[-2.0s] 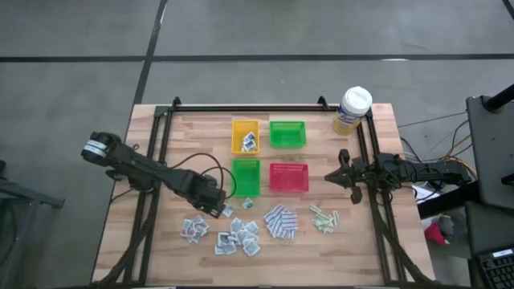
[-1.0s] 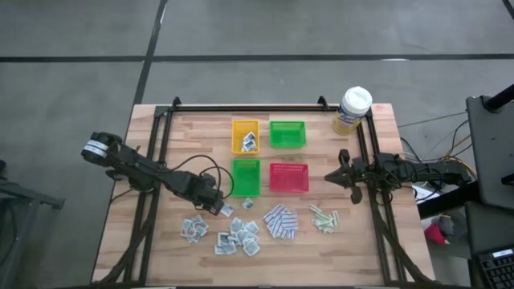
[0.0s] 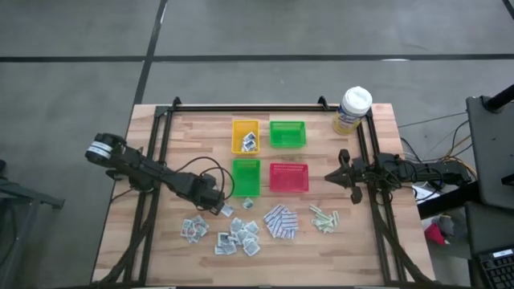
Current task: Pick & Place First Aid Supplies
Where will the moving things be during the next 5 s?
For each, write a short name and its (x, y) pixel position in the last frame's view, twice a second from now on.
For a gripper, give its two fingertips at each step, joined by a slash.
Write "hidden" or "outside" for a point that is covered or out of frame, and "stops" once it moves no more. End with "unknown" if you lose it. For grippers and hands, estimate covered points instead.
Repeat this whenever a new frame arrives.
small white sachet: hidden hidden hidden (230, 208) (243, 184) (244, 160) (238, 147) (237, 139) (247, 136) hidden hidden
robot's left gripper: (207, 200)/(211, 202) (208, 199)/(209, 200) (205, 192)/(205, 192) (226, 212)/(226, 212) (248, 189)/(248, 189) (237, 153)/(237, 153) (232, 145)/(232, 145) (235, 135)/(235, 135) (245, 131)/(245, 131) (248, 131)/(248, 131) (246, 137)/(246, 137)

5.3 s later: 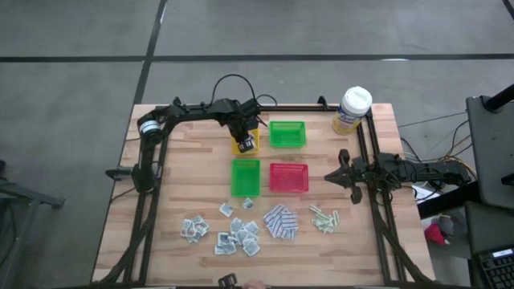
robot's left gripper: (245, 138)/(245, 138) (244, 132)/(246, 137) (238, 123)/(241, 130) (226, 146)/(230, 153) (219, 181)/(225, 186) (219, 197)/(226, 202) (221, 204)/(228, 208) (221, 205)/(227, 209) (220, 206)/(227, 210) (221, 206)/(224, 208) (221, 204)/(221, 205)

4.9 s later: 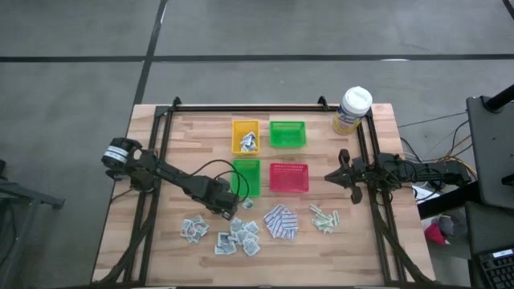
robot's left gripper: (221, 204)/(222, 205) (222, 204)/(222, 204) (219, 205)/(219, 205) (211, 198)/(211, 198) (220, 199)/(220, 199) (236, 195)/(236, 195) (243, 175)/(243, 175) (233, 195)/(233, 195) (226, 205)/(226, 205) stops

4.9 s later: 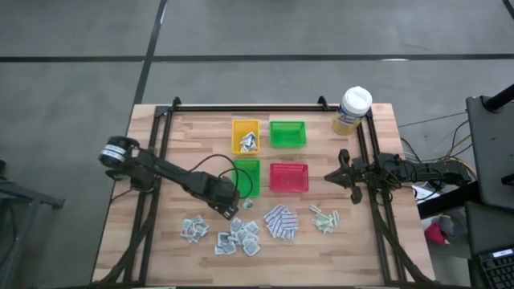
robot's left gripper: (223, 202)/(228, 207) (224, 204)/(226, 206) (226, 205)/(226, 205) (223, 212)/(223, 212) (221, 209)/(221, 209) (232, 204)/(232, 206) (235, 206)/(236, 211) (233, 207)/(233, 212) (234, 206)/(234, 212) (232, 207)/(232, 210) (231, 213)/(231, 213)

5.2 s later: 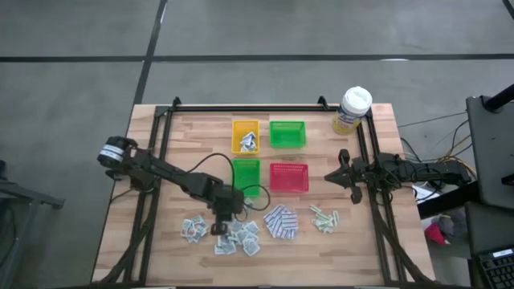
robot's left gripper: (234, 220)/(234, 220) (262, 197)/(262, 198) (249, 153)/(249, 153) (241, 133)/(241, 133) (246, 135)/(246, 135) (250, 135)/(250, 135) (249, 136)/(249, 136) (250, 134)/(250, 137) (246, 131)/(248, 138) (245, 126)/(247, 134) (238, 138)/(242, 146)

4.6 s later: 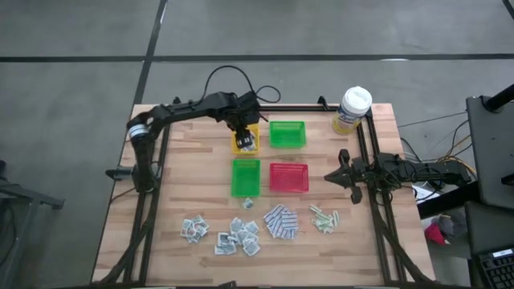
robot's left gripper: (244, 126)/(246, 134) (237, 143)/(240, 151) (232, 174)/(238, 181) (230, 200)/(237, 207) (228, 227)/(235, 233) (220, 230)/(225, 237) (221, 229)/(223, 239) (223, 227)/(224, 236) (223, 219)/(225, 229) (223, 213)/(225, 222) (222, 221)/(226, 229)

